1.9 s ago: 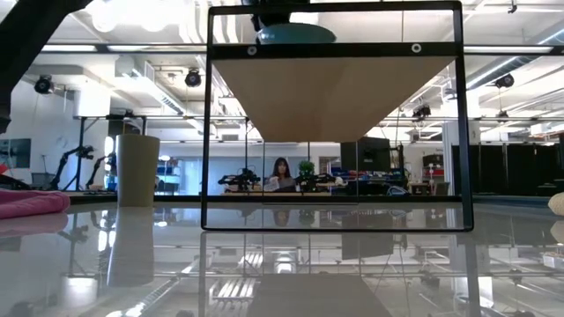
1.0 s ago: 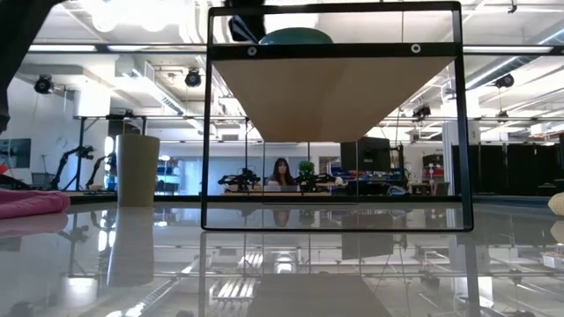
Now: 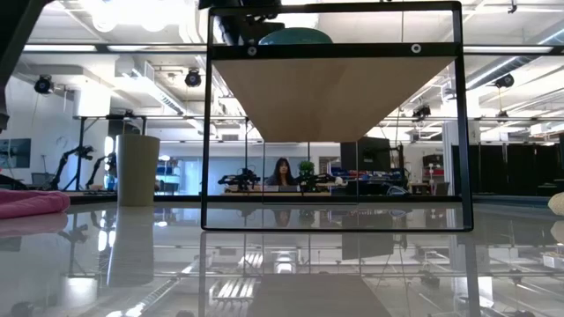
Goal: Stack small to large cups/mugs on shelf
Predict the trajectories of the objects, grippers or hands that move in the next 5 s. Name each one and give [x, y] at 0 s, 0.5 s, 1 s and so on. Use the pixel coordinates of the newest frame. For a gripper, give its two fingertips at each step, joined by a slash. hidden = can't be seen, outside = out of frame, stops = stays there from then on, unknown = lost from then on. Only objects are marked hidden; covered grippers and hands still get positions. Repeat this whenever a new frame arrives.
robot's left gripper: [266, 96]/[266, 95] [273, 99]/[274, 98] [248, 93]/[249, 92] [247, 73]/[248, 71] [264, 76]/[265, 74] [248, 80]/[248, 78] [252, 76]/[252, 74] [252, 80]/[253, 78] [260, 77]/[261, 75] [259, 80]/[259, 78] [229, 66]/[230, 63]
robot's right gripper: [388, 1]/[388, 1] [390, 2]/[390, 2] [394, 5]/[394, 5] [394, 5]/[394, 5] [395, 4]/[395, 4] [395, 1]/[395, 1] [365, 8]/[365, 8] [345, 36]/[345, 36] [338, 42]/[338, 42] [339, 40]/[339, 40] [341, 2]/[344, 7]

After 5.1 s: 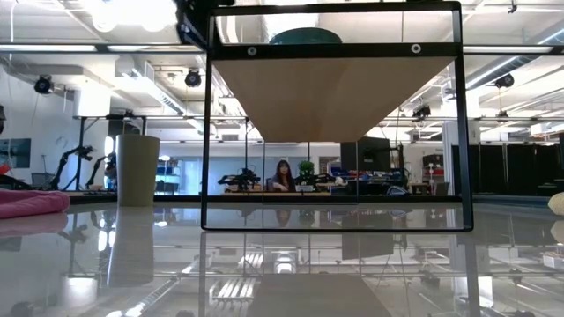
tall beige cup: [137, 170] [137, 170] [137, 170] [137, 170] [138, 170] [140, 170] [144, 169] [146, 118] [176, 51] [241, 14] [285, 7]
robot's left gripper: [222, 62]/[223, 58] [178, 98]/[179, 97] [149, 124]/[148, 125] [146, 135]/[144, 135] [147, 145]/[146, 146] [143, 152]/[143, 152] [148, 151]/[148, 151] [149, 115]/[149, 115] [164, 40]/[164, 40] outside outside

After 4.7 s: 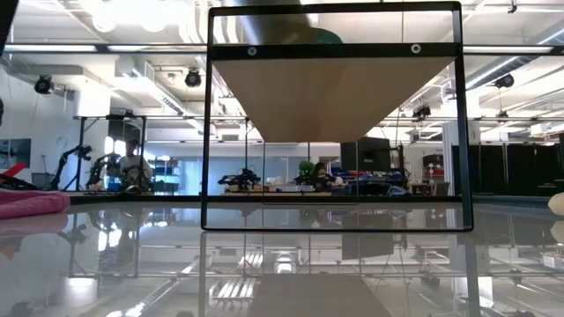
tall beige cup: [273, 8] [293, 6] [313, 4] [315, 14] [302, 33] stops
robot's left gripper: outside outside outside outside outside [296, 5]/outside [307, 1]/outside outside [232, 6]/outside outside outside

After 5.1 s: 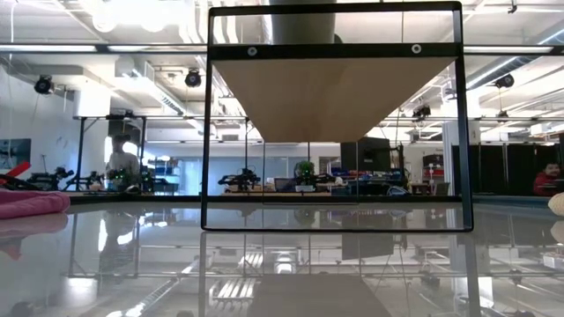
robot's left gripper: outside outside outside outside [132, 34]/[131, 26] [132, 66]/[132, 59] [130, 88]/[131, 83] [124, 105]/[125, 100] [125, 124]/[127, 119] stops
robot's right gripper: outside outside outside outside outside outside [475, 6]/[475, 6] [471, 16]/[471, 16] stops

